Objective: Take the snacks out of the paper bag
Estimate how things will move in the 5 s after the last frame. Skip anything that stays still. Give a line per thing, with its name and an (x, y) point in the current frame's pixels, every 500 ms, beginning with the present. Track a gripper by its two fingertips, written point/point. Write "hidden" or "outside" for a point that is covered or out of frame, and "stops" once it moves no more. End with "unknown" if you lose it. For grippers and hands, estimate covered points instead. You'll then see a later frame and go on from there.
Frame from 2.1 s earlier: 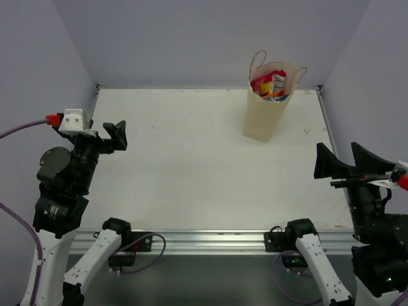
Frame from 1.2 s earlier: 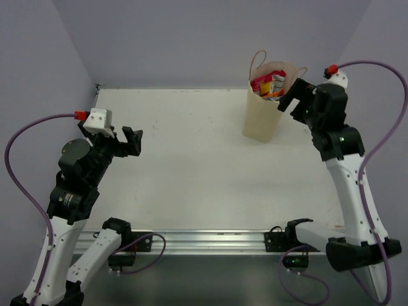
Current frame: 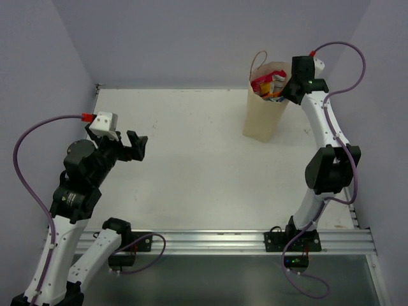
brown paper bag: (268, 102) (263, 109) (241, 137) (247, 139) (250, 138) (250, 138) (249, 141) (249, 144) stops
small red snack packet: hidden hidden hidden (240, 147) (244, 148) (244, 150) (243, 153) (241, 154) hidden hidden (230, 139)
yellow snack bar: (266, 89) (261, 96) (227, 133) (236, 135) (240, 137) (242, 137) hidden hidden hidden hidden hidden
orange snack packet: (273, 96) (268, 104) (236, 138) (245, 140) (251, 143) (253, 146) (251, 149) stops
large pink and silver snack bag: (267, 89) (262, 96) (226, 131) (233, 133) (238, 136) (241, 138) (239, 142) (238, 144) stops
blue Doritos bag: (275, 105) (271, 113) (250, 140) (259, 140) (263, 142) (264, 145) (262, 147) stops
robot's left gripper: (121, 132)/(146, 136) (124, 132)/(149, 137) (133, 129)/(157, 135) (147, 122)/(168, 128) (183, 119)/(202, 127) (221, 141)/(241, 146) (234, 133)/(253, 136) (232, 146)/(248, 147) (235, 152)/(248, 152) (242, 154)/(243, 154) (231, 140)/(231, 140)
robot's right gripper: (287, 95)/(292, 98) (283, 102)/(284, 102) (260, 122)/(261, 122) (267, 118)/(267, 118) (273, 112)/(273, 112) (265, 117)/(265, 117) (265, 117)/(265, 117) (267, 119)/(267, 119) (268, 121)/(268, 121) stops

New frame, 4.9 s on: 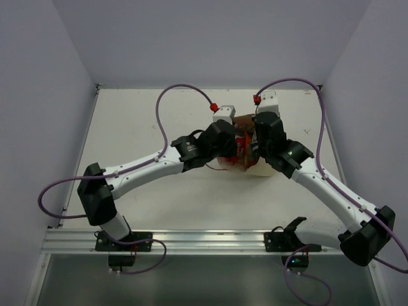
brown paper bag: (249, 146) (249, 148) (251, 150) stops
small red snack packet: (240, 144) (174, 111) (183, 167) (186, 172) stops
yellow snack bar: hidden (242, 145) (244, 147) (244, 147) (244, 147) hidden hidden (189, 108) (179, 114) (199, 134) (208, 140)
orange snack packet: (250, 151) (252, 152) (254, 154) (255, 154) (255, 154) (256, 155) stops
large pink and silver snack bag: (238, 145) (240, 145) (242, 147) (243, 147) stops
blue Doritos bag: (261, 149) (262, 150) (264, 151) (265, 152) (265, 152) (265, 152) (265, 152) (266, 153) stops
robot's left gripper: (235, 145)/(235, 145) (165, 106)/(165, 106) (175, 164)/(175, 164) (165, 160)/(184, 157) (207, 132)/(226, 134) (236, 143)/(250, 145) (240, 148)/(249, 150) (232, 139)/(232, 139) (170, 117)/(170, 117) (196, 135)/(197, 135) (185, 134)/(203, 132)
robot's right gripper: (269, 121)/(269, 121) (272, 123)/(272, 123) (275, 126)/(275, 126) (275, 126)/(276, 126) (274, 127)/(275, 127) (274, 127)/(274, 127) (271, 128)/(272, 128) (272, 129)/(273, 129) stops

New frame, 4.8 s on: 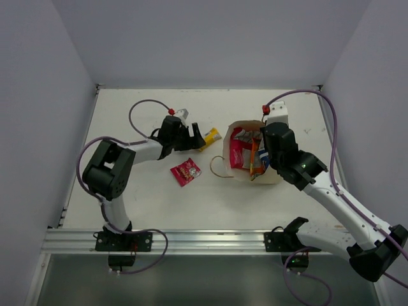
orange snack packet: (256, 158) (256, 158) (256, 158) (252, 158) (236, 145) (192, 119) (169, 121) (171, 139) stops
robot's left gripper: (189, 145)/(205, 143) (214, 112)/(233, 116) (245, 150)/(258, 154) (251, 150)/(256, 152) (240, 142)/(240, 142) (162, 92)/(162, 92) (168, 122)/(168, 122) (157, 130)/(175, 124) (225, 117)/(246, 122) (234, 145)/(253, 150) (226, 152)/(245, 155)

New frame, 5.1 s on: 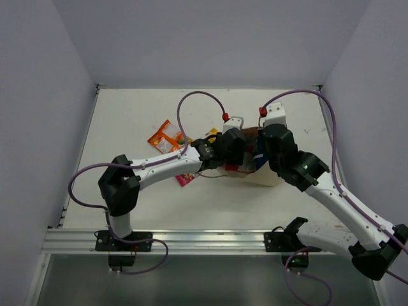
brown paper bag: (251, 157) (253, 153) (259, 149) (261, 148) (256, 151) (251, 152) (250, 153) (249, 153) (250, 153) (254, 151) (261, 148)
large pink and silver snack bag: (243, 154) (242, 150) (178, 112) (136, 130) (130, 140) (124, 146) (120, 147) stops
blue Doritos bag: (263, 156) (262, 159) (262, 157) (263, 156) (261, 155) (256, 153) (254, 154) (253, 154) (249, 153) (241, 150) (199, 112)
robot's left gripper: (228, 154)/(241, 156) (234, 146)/(234, 146) (167, 100)/(167, 100) (131, 127)/(131, 127) (110, 161)/(127, 147) (152, 126)/(171, 121) (223, 132)/(245, 134) (230, 146)/(251, 147) (230, 154)/(249, 154) (240, 153)/(240, 153) (198, 108)/(198, 108)

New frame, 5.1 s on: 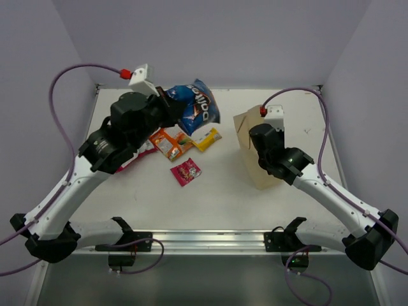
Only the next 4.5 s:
brown paper bag: (261, 147) (263, 147) (263, 147) (260, 147) (262, 126) (269, 119) (265, 119) stops
blue Doritos bag: (193, 106) (165, 146) (157, 167) (153, 172) (152, 174) (152, 174) (152, 174) (151, 175) stops
robot's left gripper: (186, 105)/(186, 105) (161, 144)/(162, 144) (138, 169)/(142, 167) (120, 173)/(141, 161) (106, 164)/(130, 154) (99, 160)/(125, 152) (93, 157)/(120, 149) (73, 141)/(103, 133) (42, 144)/(75, 136) (45, 144)/(78, 136)
robot's right gripper: (274, 137)/(275, 137) (280, 138)/(280, 138) (279, 139)/(280, 139) (278, 138)/(279, 138) (287, 115)/(288, 115) (291, 111)/(292, 111) (285, 107)/(303, 113) (340, 110)/(376, 117) (343, 146)/(379, 147) (338, 146)/(375, 146)

